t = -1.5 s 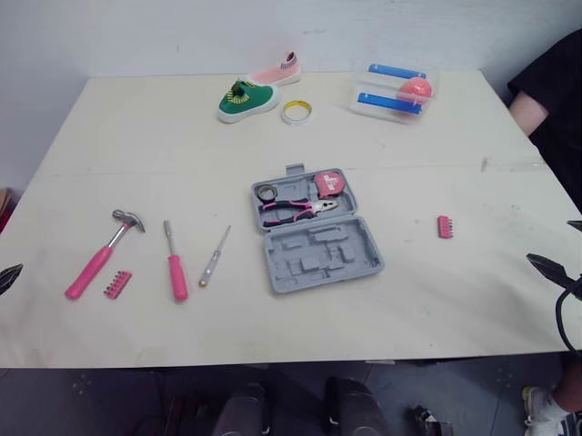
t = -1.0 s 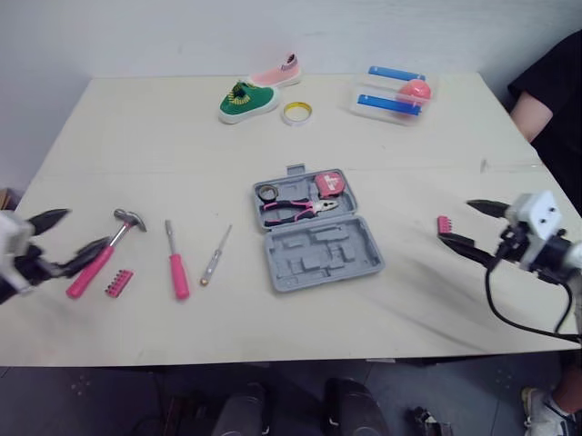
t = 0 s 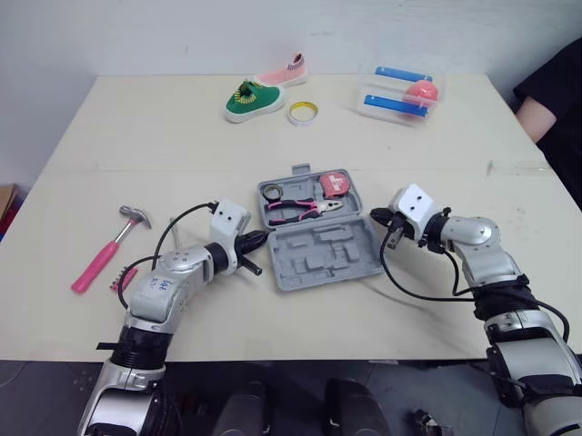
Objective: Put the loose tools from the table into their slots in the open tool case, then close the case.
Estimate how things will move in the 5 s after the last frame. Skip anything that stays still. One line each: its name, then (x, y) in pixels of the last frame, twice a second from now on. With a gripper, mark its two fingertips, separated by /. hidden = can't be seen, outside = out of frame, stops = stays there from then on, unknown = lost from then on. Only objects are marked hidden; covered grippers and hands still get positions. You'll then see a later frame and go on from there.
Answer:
grey tool case: (321, 231) (327, 242) (333, 253) (338, 263) stops
clear tester screwdriver: hidden hidden hidden (225, 254) (223, 254) (222, 254) (221, 254) (220, 253) (223, 253) (243, 236) (272, 246)
left gripper: (266, 232)/(269, 234) (268, 238)/(270, 241) (269, 245)/(272, 248) (271, 252)/(273, 254) (88, 238)/(123, 261) (95, 240)/(133, 262) (150, 247)/(183, 261) (205, 253)/(233, 261) (220, 257)/(233, 257) (241, 239)/(246, 243) (269, 247)/(273, 251)
right gripper: (369, 214)/(372, 212) (383, 229)/(386, 226) (397, 243)/(400, 240) (411, 258)/(414, 254) (487, 280)/(511, 248) (474, 284)/(496, 241) (438, 283)/(454, 234) (403, 282)/(411, 228) (405, 285)/(415, 232) (414, 285)/(427, 233) (420, 288)/(435, 238)

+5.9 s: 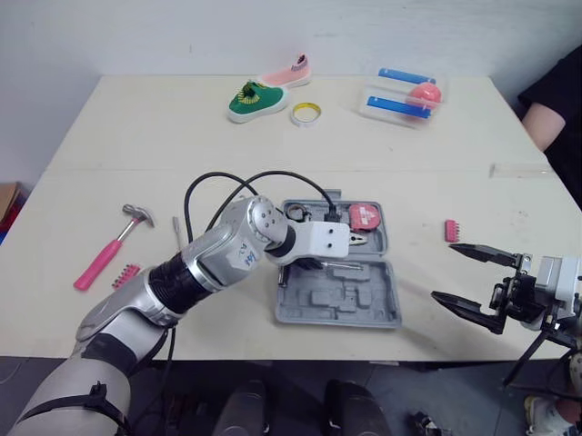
grey tool case: (336, 263) (334, 261) (332, 259) (331, 256) (332, 255) (332, 254) (331, 254) (331, 254) (329, 255) (325, 255) (320, 255)
clear tester screwdriver: (325, 264) (323, 262) (321, 258) (320, 255) (320, 253) (320, 252) (320, 252) (319, 253) (315, 254) (311, 254) (307, 254)
pink-handled hammer: (114, 247) (114, 247) (114, 247) (114, 247) (115, 246) (116, 245) (116, 246) (116, 248) (115, 251) (110, 255) (103, 259)
pink bit holder: (126, 277) (126, 277) (126, 277) (127, 277) (128, 276) (128, 275) (129, 276) (129, 278) (127, 281) (122, 285) (116, 289)
pink bit holder: (452, 231) (452, 231) (452, 231) (452, 231) (453, 231) (453, 232) (451, 232) (450, 231) (448, 231) (444, 229) (439, 227)
left gripper: (320, 263)/(323, 267) (319, 261)/(322, 265) (316, 256)/(318, 261) (320, 247)/(321, 252) (328, 235)/(329, 240) (334, 228)/(334, 232) (328, 240)/(329, 243) (321, 243)/(322, 247) (310, 214)/(311, 222) outside outside
right gripper: (431, 293)/(448, 245) (430, 294)/(448, 247) (429, 294)/(447, 247) (429, 294)/(447, 247) (428, 294)/(447, 248) (427, 294)/(447, 248) (427, 293)/(447, 246) (429, 290)/(450, 244) (439, 285)/(461, 238) (458, 282)/(483, 239) (480, 280)/(508, 242)

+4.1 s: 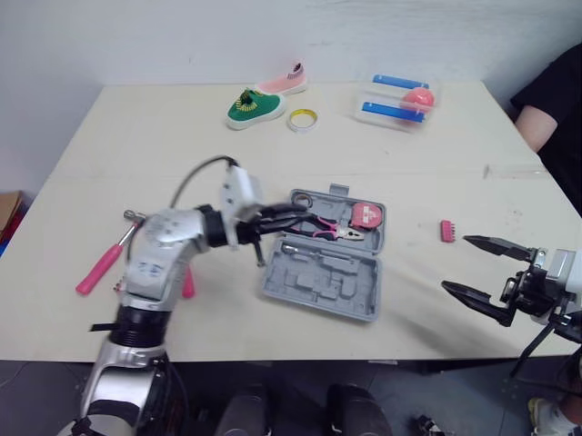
grey tool case: (329, 255) (324, 255) (319, 255) (316, 254) (320, 255) (322, 255) (322, 254) (325, 254) (326, 255) (331, 256) (332, 256)
pink-handled hammer: (115, 252) (108, 256) (102, 260) (98, 263) (102, 259) (104, 257) (111, 234) (195, 222) (307, 261) (321, 265) (325, 268)
pink bit holder: (126, 282) (121, 286) (115, 290) (112, 293) (115, 289) (117, 288) (117, 288) (117, 285) hidden (125, 278) (125, 279)
pink bit holder: (447, 231) (443, 228) (438, 226) (436, 225) (440, 227) (441, 228) (441, 228) (444, 229) (446, 229) (450, 230) (451, 230)
left gripper: (307, 208)/(308, 217) outside outside outside outside (79, 255)/(106, 263) (101, 236)/(117, 244) (183, 221)/(191, 234) (292, 248)/(292, 266) (309, 253)/(309, 268) (316, 257)/(317, 271)
right gripper: (441, 283)/(463, 237) (463, 282)/(488, 240) (485, 280)/(513, 243) (490, 278)/(519, 242) (428, 273)/(450, 227) (393, 271)/(412, 219) (405, 273)/(426, 222) (417, 275)/(436, 226) (417, 280)/(433, 232) (419, 286)/(437, 240) (421, 291)/(441, 244)

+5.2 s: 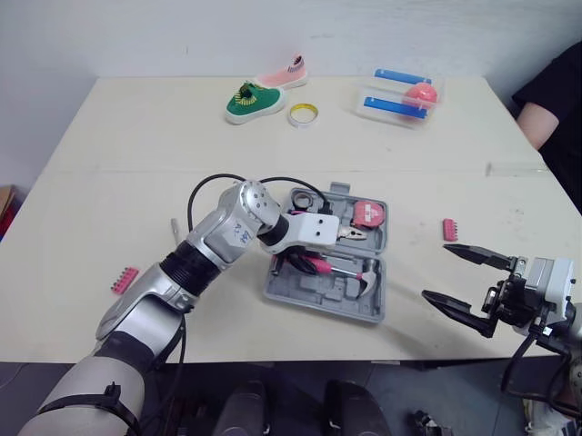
clear tester screwdriver: (318, 255) (319, 256) (320, 256) (320, 256) (323, 257) (322, 265) (318, 261) (312, 259) (315, 258) (305, 258) (309, 258)
pink bit holder: (125, 280) (126, 279) (126, 279) (126, 279) (132, 278) (137, 285) (129, 287) (119, 291) (124, 287) (113, 295) (115, 293)
pink bit holder: (450, 230) (451, 230) (451, 231) (451, 231) (454, 233) (449, 242) (450, 235) (444, 229) (448, 230) (438, 226) (440, 227)
left gripper: (316, 259)/(317, 272) (339, 233)/(341, 254) (347, 231)/(349, 250) (334, 263)/(336, 267) (336, 266)/(337, 271) (336, 275)/(337, 280) (323, 227)/(323, 240) (125, 214)/(158, 243) outside (16, 280)/(56, 293) (85, 289)/(119, 306)
right gripper: (422, 292)/(443, 245) (420, 293)/(442, 246) (420, 294)/(442, 247) (422, 297)/(443, 251) (423, 297)/(444, 252) (426, 300)/(448, 255) (449, 295)/(475, 253) (501, 299)/(535, 263) (528, 311)/(566, 281) (451, 284)/(477, 245) (390, 295)/(405, 242)

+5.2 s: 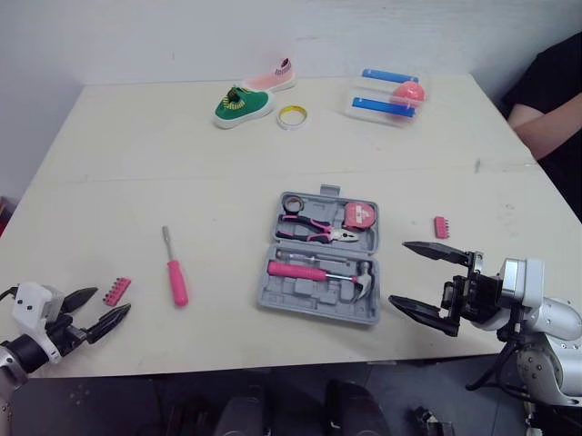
pink bit holder: (116, 292) (119, 289) (129, 262) (221, 266) (282, 283) (288, 281) stops
left gripper: (98, 288)/(131, 304) (111, 288)/(128, 296) (122, 260)/(136, 268) (217, 259)/(221, 274) (281, 275)/(280, 288) (287, 275)/(286, 286) (292, 270)/(291, 292) (289, 255)/(287, 278) (280, 244)/(278, 264) (269, 241)/(270, 261) (257, 238)/(262, 258)
right gripper: (388, 298)/(402, 243) (388, 299)/(401, 245) (389, 299)/(402, 245) (392, 304)/(403, 252) (395, 315)/(406, 264) (397, 316)/(409, 265) (398, 318)/(411, 267) (399, 318)/(412, 267) (407, 311)/(423, 263) (421, 300)/(442, 255) (435, 289)/(460, 248)

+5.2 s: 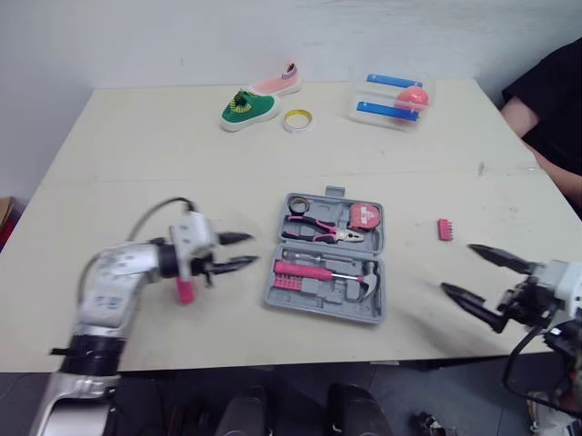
pink bit holder: (287, 282) (285, 283) (285, 282) (284, 282) (283, 282) (282, 282) (282, 282) (282, 282) (282, 282) (283, 282) (276, 282)
pink bit holder: (445, 230) (441, 228) (443, 228) (441, 228) (439, 226) (435, 224) (422, 210) (400, 217) (364, 253) (328, 289) (320, 289)
left gripper: (253, 236)/(259, 257) (33, 274)/(81, 290) (91, 246)/(132, 269) (209, 200)/(235, 243) (256, 213)/(274, 263) (261, 217)/(277, 269) (264, 223)/(276, 281) (265, 230)/(274, 291) (264, 239)/(273, 297) (264, 247)/(271, 302) (262, 247)/(272, 301)
right gripper: (440, 284)/(467, 245) (530, 312)/(580, 291) (477, 272)/(521, 258) (417, 233)/(453, 225) (425, 232)/(447, 227) (425, 226)/(440, 225) (416, 217)/(429, 210) (396, 226)/(408, 214) (362, 261)/(369, 247) (327, 296)/(331, 281) (319, 296)/(323, 281)

